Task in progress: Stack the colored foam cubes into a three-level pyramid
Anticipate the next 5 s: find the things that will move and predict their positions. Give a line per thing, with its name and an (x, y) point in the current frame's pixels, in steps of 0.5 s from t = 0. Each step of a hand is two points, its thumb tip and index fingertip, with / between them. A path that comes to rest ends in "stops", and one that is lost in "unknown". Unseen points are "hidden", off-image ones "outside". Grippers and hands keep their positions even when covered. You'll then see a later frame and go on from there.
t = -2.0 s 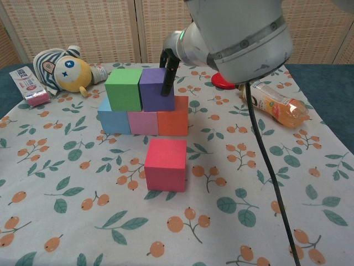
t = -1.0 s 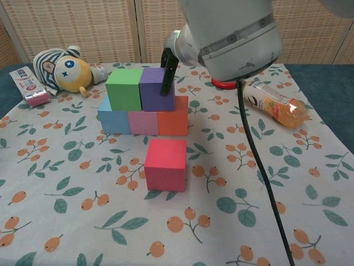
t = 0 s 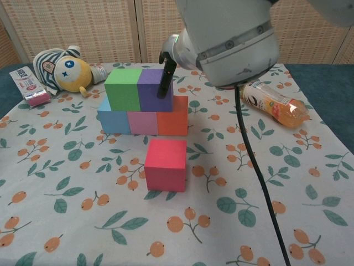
red foam cube: (166, 165) (166, 165) (166, 165) (166, 165) (166, 165) (166, 165) (166, 147) (165, 69) (147, 50) (137, 56) (134, 58)
right robot hand: (160, 97)/(160, 63) (163, 96)/(159, 60) (178, 70)/(169, 24) (215, 114)/(188, 68) (186, 172)/(158, 117) (178, 179)/(157, 129) (175, 157)/(161, 120) (178, 76)/(162, 40) (156, 53)/(143, 24) (144, 57)/(133, 33) (142, 58)/(129, 35)

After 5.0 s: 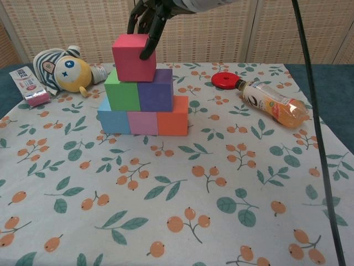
right robot hand: (142, 58)/(129, 35) (139, 59)/(127, 37) (141, 59)/(128, 36) (141, 61)/(130, 38) (143, 62)/(128, 33) (142, 61)/(124, 25) (183, 39)/(179, 7) (203, 69)/(198, 30) (206, 100)/(199, 63) (197, 110)/(190, 73) (188, 112)/(182, 74)
left robot hand: outside outside outside outside outside outside (0, 110)/(14, 86) (35, 120)/(54, 98) (50, 142)/(67, 122) (62, 149)/(79, 130) (71, 149)/(88, 131)

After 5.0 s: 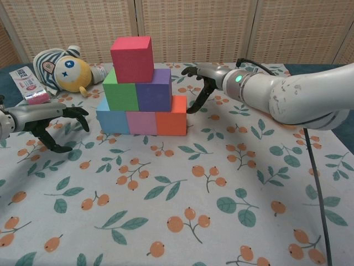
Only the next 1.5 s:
right robot hand: (188, 112)/(182, 74) (190, 108)/(184, 69) (245, 82)/(239, 37) (318, 55)/(315, 1)
left robot hand: (71, 149)/(88, 131) (67, 145)/(84, 126) (58, 140)/(75, 121) outside

